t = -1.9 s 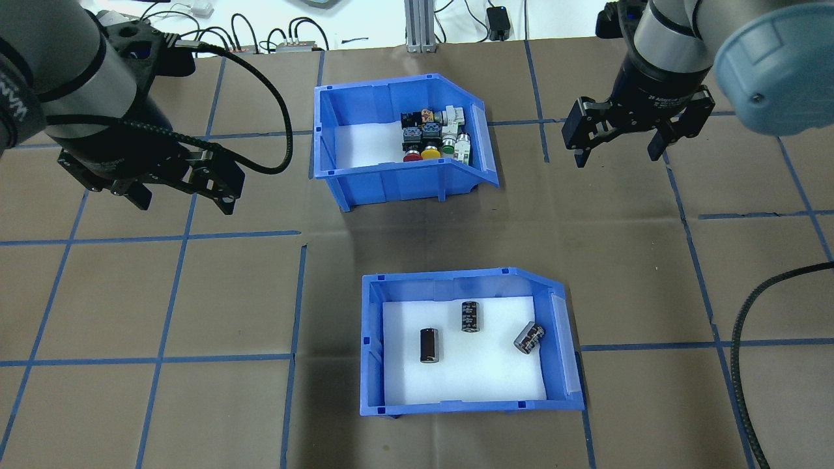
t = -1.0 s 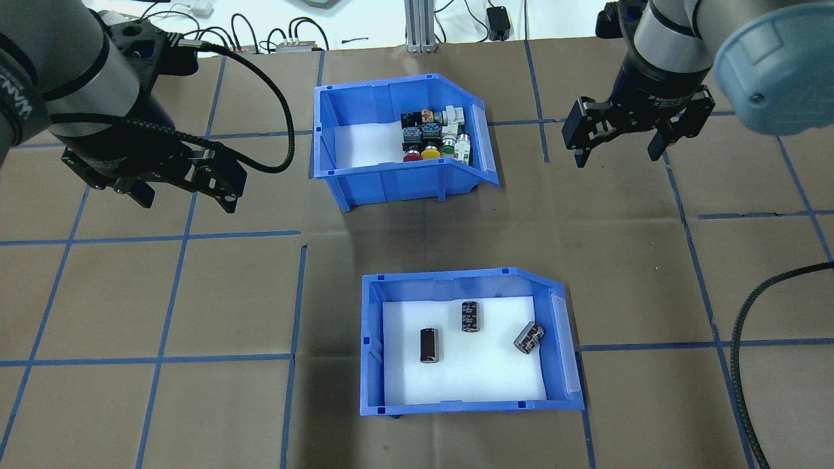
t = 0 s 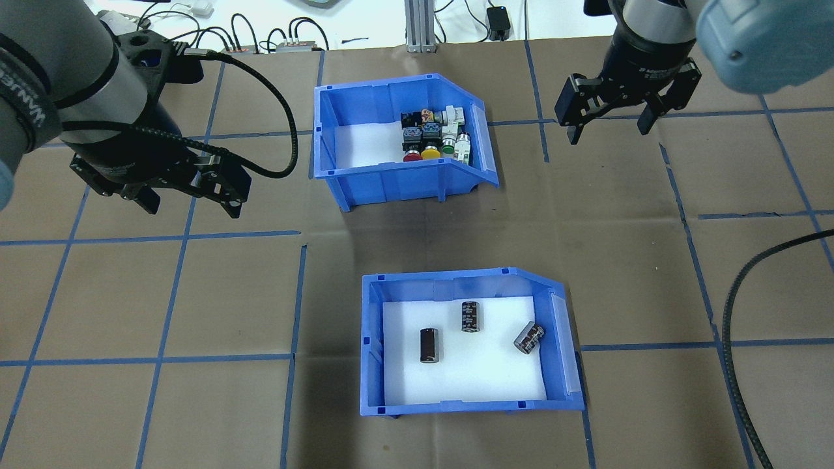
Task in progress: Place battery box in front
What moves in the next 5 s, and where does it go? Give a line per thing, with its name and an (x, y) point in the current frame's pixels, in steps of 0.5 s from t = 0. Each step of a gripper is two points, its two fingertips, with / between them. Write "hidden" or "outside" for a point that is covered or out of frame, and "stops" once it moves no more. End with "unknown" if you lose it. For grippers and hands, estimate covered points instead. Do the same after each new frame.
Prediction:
blue bin with black batteries: (469, 341) (469, 341) (469, 341) (469, 341) (469, 341) (469, 341) (469, 341) (469, 341) (469, 341) (467, 338) (447, 309)
blue bin with push buttons: (404, 141) (404, 141) (404, 141) (404, 141) (404, 141) (404, 141) (404, 141) (404, 140) (426, 125) (501, 96) (614, 88)
robot's left gripper: (159, 207)/(234, 211) (189, 237)/(260, 215) (220, 299)/(273, 245) (298, 358)/(323, 292) (359, 396)/(365, 329) (407, 424)/(403, 357) (444, 441)/(439, 375) (455, 454)/(451, 388) (460, 436)/(457, 398) (464, 409)/(464, 408) (454, 381)/(454, 381)
robot's right gripper: (573, 137)/(638, 129) (538, 110)/(595, 90) (476, 126)/(518, 91) (411, 131)/(434, 87) (382, 161)/(388, 117) (381, 187)/(381, 146) (386, 191)/(385, 170) (390, 177)/(390, 175) (406, 156)/(406, 154) (495, 120)/(495, 118) (616, 109)/(616, 107)

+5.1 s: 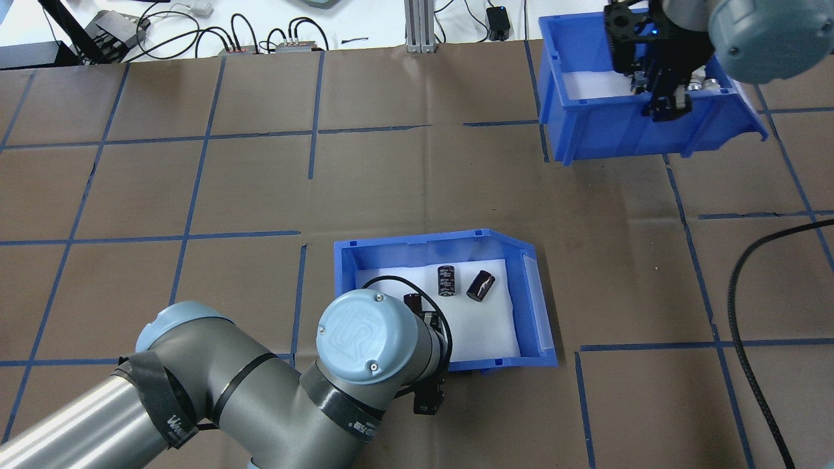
blue bin with black batteries: (442, 301) (382, 253) (336, 200) (335, 146) (374, 113) (418, 113) (434, 120) (431, 134) stops
blue bin with push buttons: (645, 86) (691, 134) (687, 179) (684, 194) (680, 201) (670, 216) (645, 236) (602, 256) (561, 282) (527, 293) (495, 297)
robot's left gripper: (443, 369)/(443, 369) (376, 312)/(376, 312) (324, 259)/(324, 259) (317, 192)/(317, 192) (369, 153)/(369, 152) (417, 156)/(418, 147) (427, 164)/(429, 121) (399, 151)/(406, 108) (278, 148)/(313, 103) (168, 135)/(236, 116) (155, 129)/(227, 127)
robot's right gripper: (647, 116)/(647, 114) (711, 170)/(710, 168) (709, 226)/(708, 223) (708, 241)/(707, 239) (705, 246)/(705, 243) (692, 269)/(692, 267) (668, 285)/(668, 283) (614, 307)/(613, 305) (572, 336)/(572, 333) (531, 351)/(530, 348) (483, 356)/(483, 353)

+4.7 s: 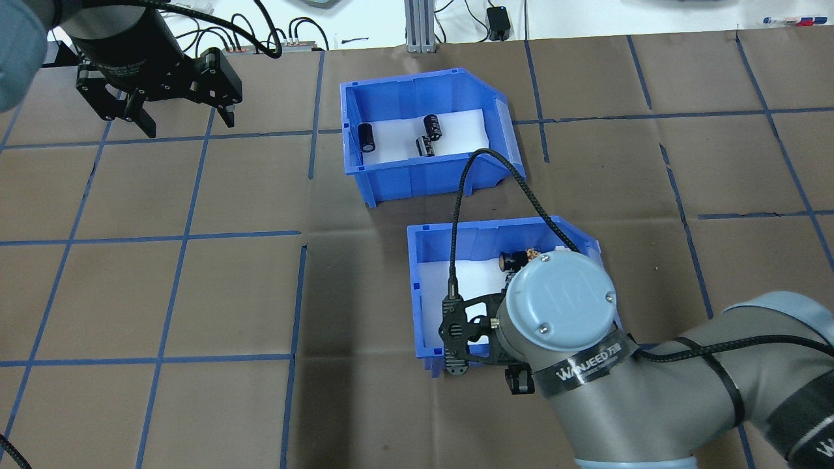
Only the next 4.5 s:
blue bin with push buttons: (509, 294) (483, 299) (477, 304) stops
robot's left gripper: (157, 131)/(229, 121) (154, 124)/(226, 127) (166, 123)/(236, 126) (176, 126)/(244, 128) stops
robot's right gripper: (509, 351)/(508, 349) (472, 360)/(471, 357) (469, 392)/(467, 330) (468, 378)/(468, 315) (485, 308)/(493, 246) (556, 206)/(590, 152) (587, 160)/(649, 134) (586, 160)/(654, 159) (589, 158)/(661, 161) (590, 150)/(662, 153)

